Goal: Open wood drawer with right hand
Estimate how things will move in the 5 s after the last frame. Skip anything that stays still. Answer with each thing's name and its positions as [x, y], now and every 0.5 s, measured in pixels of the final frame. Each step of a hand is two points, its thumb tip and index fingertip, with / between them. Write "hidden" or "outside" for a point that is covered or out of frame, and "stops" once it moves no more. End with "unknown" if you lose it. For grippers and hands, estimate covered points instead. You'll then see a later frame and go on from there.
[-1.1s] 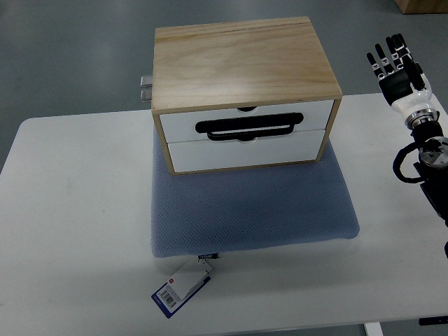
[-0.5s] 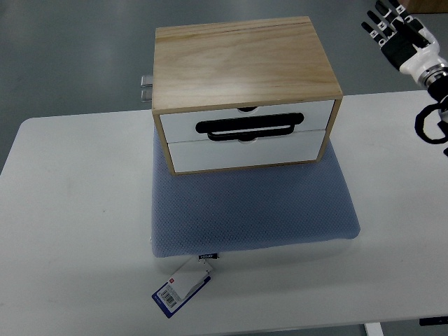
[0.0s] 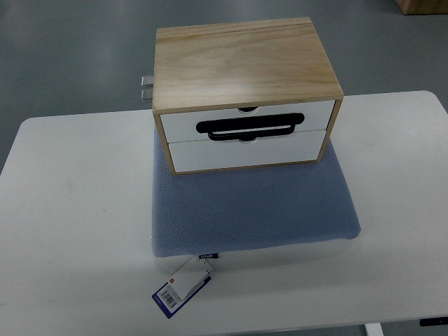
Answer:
white-fronted wooden drawer with black handle: [247, 119] [247, 119] [247, 119] [247, 119] [247, 119] [247, 119] [248, 121] [250, 129] [253, 140] [254, 144] [254, 144]
black and white robot hand: outside outside outside [255, 149]/[250, 109] [264, 152]/[256, 117] [269, 156]/[263, 121] [272, 166]/[266, 131] [285, 184]/[274, 151] [303, 201]/[289, 168] [313, 193]/[301, 155] [314, 169]/[301, 125]

